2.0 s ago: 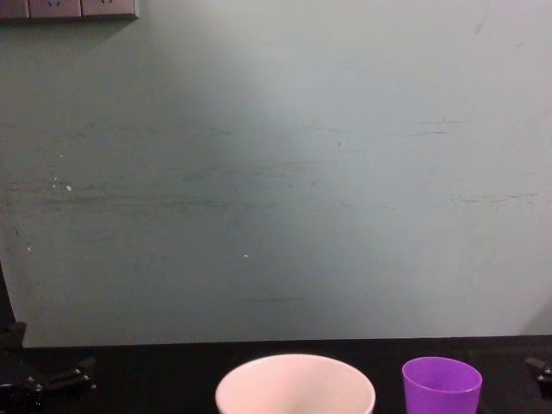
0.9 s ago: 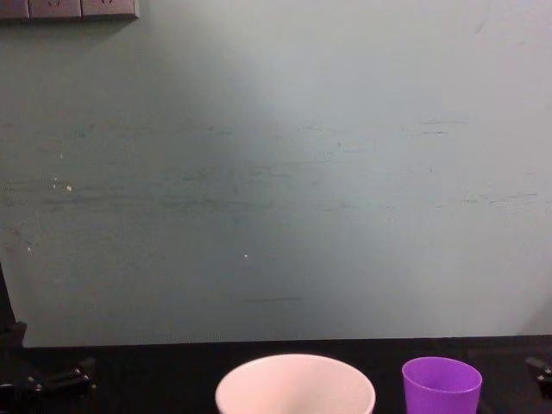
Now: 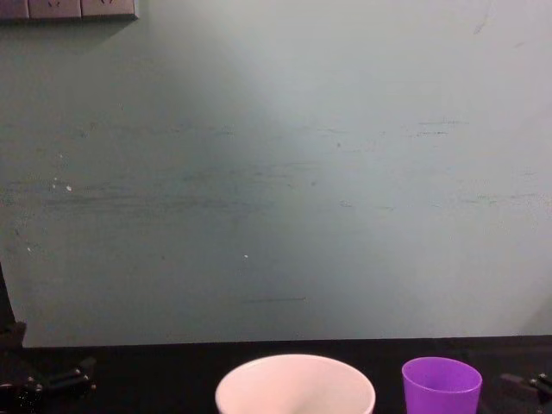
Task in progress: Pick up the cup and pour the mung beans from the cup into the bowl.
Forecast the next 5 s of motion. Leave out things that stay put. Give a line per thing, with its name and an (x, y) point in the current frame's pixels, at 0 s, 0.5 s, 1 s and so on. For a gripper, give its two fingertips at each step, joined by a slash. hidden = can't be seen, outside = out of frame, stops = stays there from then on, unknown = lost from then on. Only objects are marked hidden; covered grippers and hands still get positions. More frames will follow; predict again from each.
purple plastic cup: (441, 408) (441, 408) (437, 402) (440, 382) (446, 365) (453, 348) (459, 334) stops
right gripper: (503, 383)/(550, 354) (406, 405)/(470, 369) (391, 397)/(457, 366) (399, 369)/(464, 342) (403, 351)/(470, 325) (408, 333)/(475, 308) (412, 319)/(480, 295) stops

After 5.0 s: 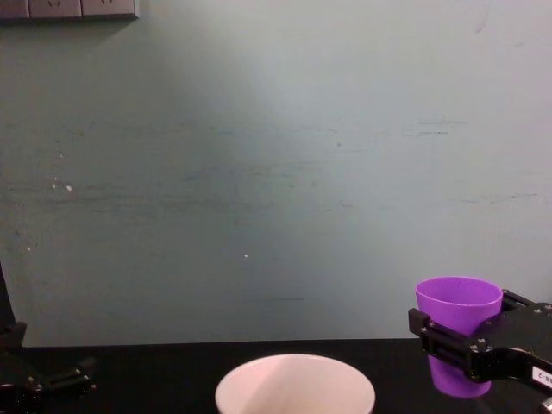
purple plastic cup: (459, 334) (459, 334) (459, 334) (458, 333) (431, 316) (381, 314) (352, 325) (344, 330) (338, 332) (335, 336) (332, 339)
right gripper: (412, 319)/(480, 295) (412, 319)/(480, 295) (412, 319)/(480, 295) (412, 319)/(479, 294) (385, 310)/(448, 277) (337, 328)/(387, 276) (311, 355)/(336, 287) (306, 363)/(313, 291) (305, 366)/(304, 294) (310, 372)/(296, 301) (309, 374)/(293, 304)

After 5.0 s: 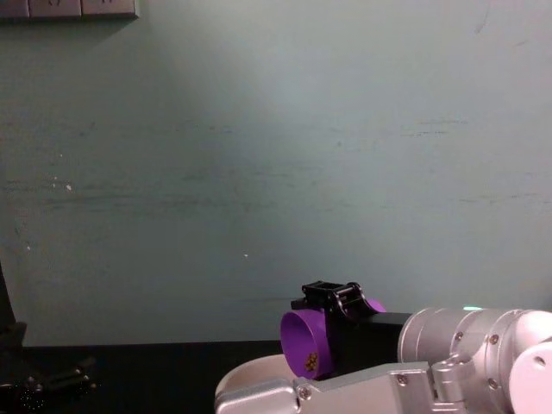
purple plastic cup: (332, 339) (330, 340) (329, 338) (327, 336) (326, 336) (324, 335) (321, 335) (320, 332) (319, 328) (327, 309) (376, 270)
mung beans: (312, 361) (309, 363) (305, 365) (299, 369) (299, 367) (299, 371) (288, 391) hidden hidden hidden hidden
right gripper: (309, 374)/(293, 304) (309, 376)/(290, 306) (310, 375)/(288, 305) (310, 374)/(285, 305) (309, 373)/(285, 304) (309, 373)/(282, 304) (317, 371)/(275, 313) (321, 368)/(272, 314) (321, 364)/(271, 311) (323, 344)/(281, 286) (349, 299)/(353, 231)

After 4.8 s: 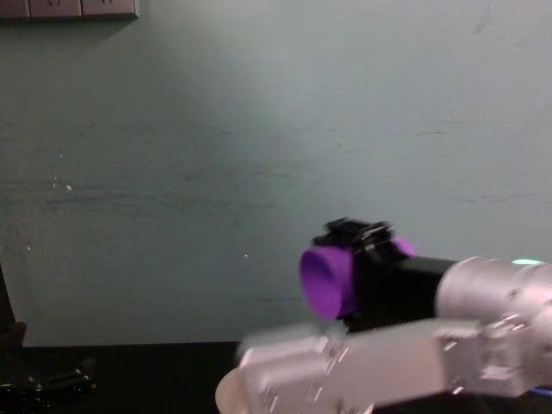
purple plastic cup: (354, 277) (409, 260) (437, 254) (440, 256) (448, 273) (455, 300) (446, 349) (440, 386) (440, 399) (443, 408) (443, 408)
right gripper: (332, 314)/(315, 241) (375, 276)/(411, 218) (390, 263)/(450, 216) (390, 263)/(454, 218) (399, 274)/(465, 235) (407, 294)/(476, 263) (403, 339)/(470, 312) (400, 375)/(465, 349) (400, 383)/(461, 353) (400, 356)/(458, 325) (454, 277)/(518, 253)

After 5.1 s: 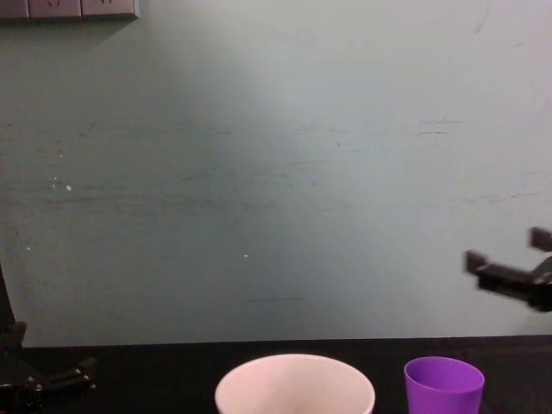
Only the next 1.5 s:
right gripper: (467, 260)/(533, 237) (522, 315)/(550, 291) (519, 328)/(550, 303) (515, 341)/(550, 314)

